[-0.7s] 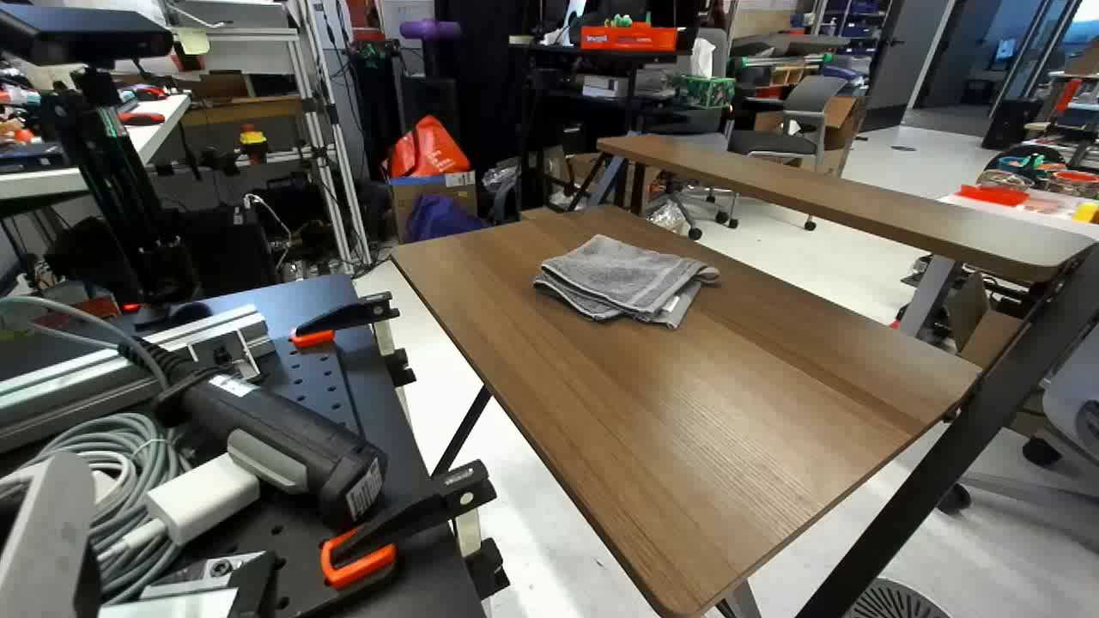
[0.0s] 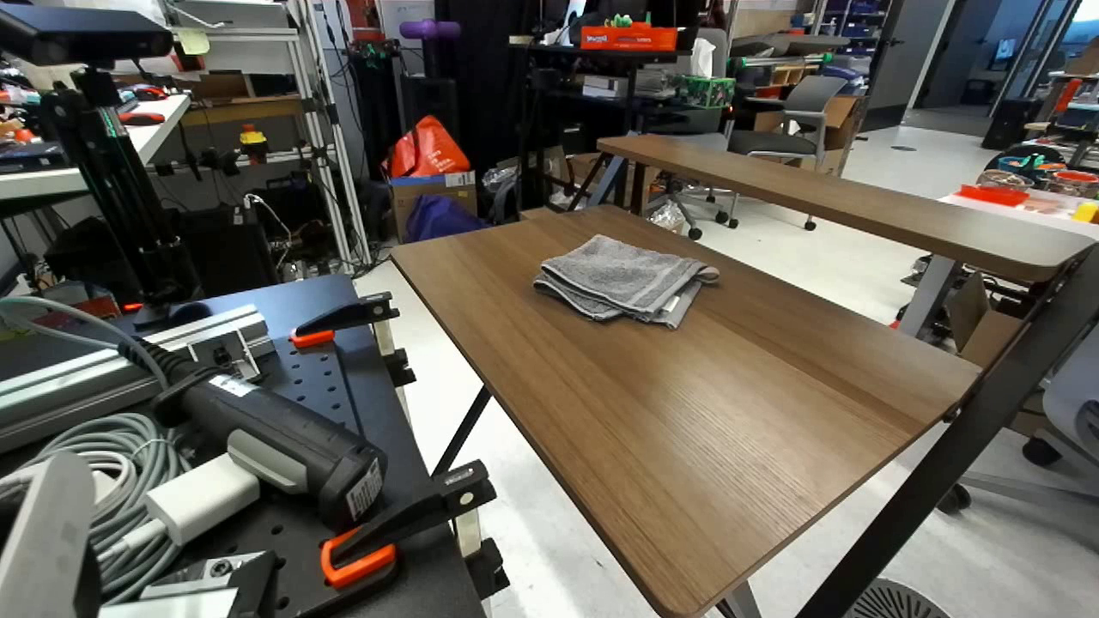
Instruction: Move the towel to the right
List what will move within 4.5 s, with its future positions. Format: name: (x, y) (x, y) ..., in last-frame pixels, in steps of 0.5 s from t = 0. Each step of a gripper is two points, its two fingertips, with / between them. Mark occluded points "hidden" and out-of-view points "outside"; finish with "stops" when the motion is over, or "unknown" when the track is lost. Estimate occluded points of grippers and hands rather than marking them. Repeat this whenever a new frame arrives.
folded gray towel: (623, 280) (623, 280) (623, 280) (623, 280) (623, 280) (623, 280) (623, 280) (640, 291) (675, 316) (694, 330)
gripper: outside outside outside outside (597, 163)/(553, 132) (639, 230)/(601, 199) (632, 243)/(598, 217) (625, 272)/(592, 247) (654, 295)/(622, 268) (715, 351)/(680, 314)

